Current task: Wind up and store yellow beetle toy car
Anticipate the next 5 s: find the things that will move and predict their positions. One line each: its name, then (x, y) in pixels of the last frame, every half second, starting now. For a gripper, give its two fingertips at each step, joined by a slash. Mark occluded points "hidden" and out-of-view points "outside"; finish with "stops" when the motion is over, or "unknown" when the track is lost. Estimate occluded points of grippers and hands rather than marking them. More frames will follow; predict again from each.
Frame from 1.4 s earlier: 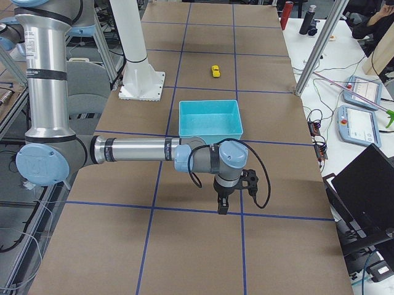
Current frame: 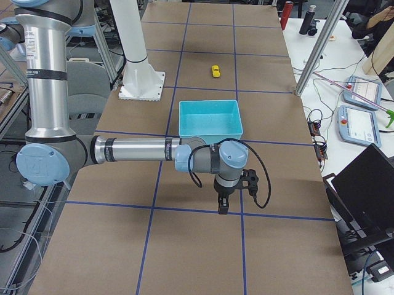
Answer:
robot's left gripper: outside (233, 15)/(225, 19) (224, 40)/(214, 43) (217, 51)/(205, 54) (215, 56)/(202, 57) (218, 63)/(205, 62) (223, 66)/(211, 67) (227, 68)/(215, 70) (226, 70)/(213, 72) stops

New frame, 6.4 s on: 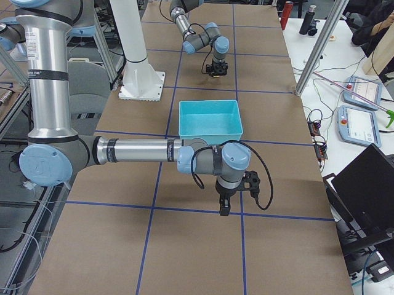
yellow beetle toy car: (215, 71) (217, 64) (219, 58) (221, 51) (219, 51) (219, 49) (220, 49) (220, 50) stops
robot's left gripper: (222, 73)/(211, 74) (220, 73)/(213, 73) (227, 60)/(219, 60) (226, 53)/(219, 53) stops

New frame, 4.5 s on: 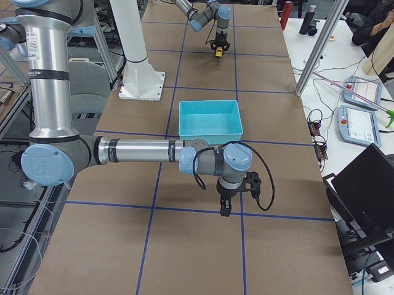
yellow beetle toy car: (219, 52) (219, 52) (219, 51) (218, 50) (217, 48) (217, 47) (216, 45) (215, 44) stops
robot's left gripper: (223, 54)/(217, 54) (223, 54)/(217, 54) (224, 54)/(217, 53) (223, 52)/(217, 52) (222, 50)/(216, 50) (221, 49)/(215, 49) (220, 48)/(214, 48) (219, 47)/(213, 47) (219, 46)/(213, 46) stops

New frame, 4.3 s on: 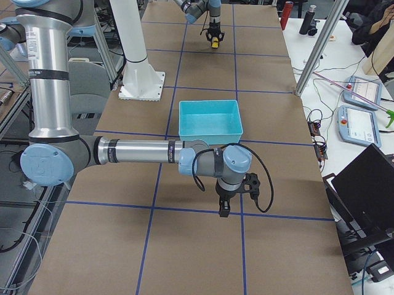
yellow beetle toy car: (215, 42) (215, 41) (214, 41) (214, 40) (214, 39) (211, 51) (208, 63) (205, 75) (201, 88) (197, 101) (196, 103)
robot's left gripper: (219, 45)/(213, 45) (219, 44)/(213, 44) (219, 43)/(213, 43) (219, 42)/(213, 43) (219, 42)/(213, 42) (219, 42)/(212, 42) (221, 41)/(211, 41) (222, 40)/(211, 41) (221, 41)/(211, 41) (224, 36)/(213, 37) (232, 22)/(222, 25)

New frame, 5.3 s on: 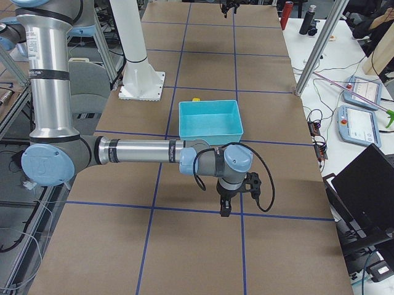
robot's left gripper: (236, 13)/(227, 17) (236, 1)/(229, 6) outside outside stops
robot's right gripper: (222, 192)/(222, 213) (222, 191)/(223, 212) (231, 169)/(234, 190) (234, 144)/(239, 163) (239, 118)/(246, 132) (228, 94)/(237, 106) (210, 74)/(222, 83) (195, 75)/(210, 78) (187, 87)/(201, 88) (189, 97)/(203, 97) (191, 101)/(205, 101)

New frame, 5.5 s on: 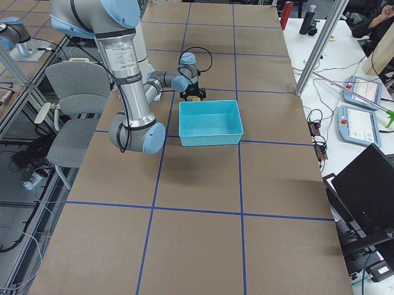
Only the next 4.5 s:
yellow beetle toy car: (196, 103) (196, 99) (197, 94) (211, 83) (212, 91) (208, 107) (205, 122) (204, 125) stops
robot's right gripper: (188, 102)/(201, 102) (188, 103)/(200, 103) (194, 91)/(201, 91) (208, 79)/(216, 79) (207, 95)/(214, 94) (201, 116)/(209, 115) (200, 122)/(208, 122) (202, 115)/(218, 114) (224, 92)/(239, 98) (244, 127)/(253, 143)

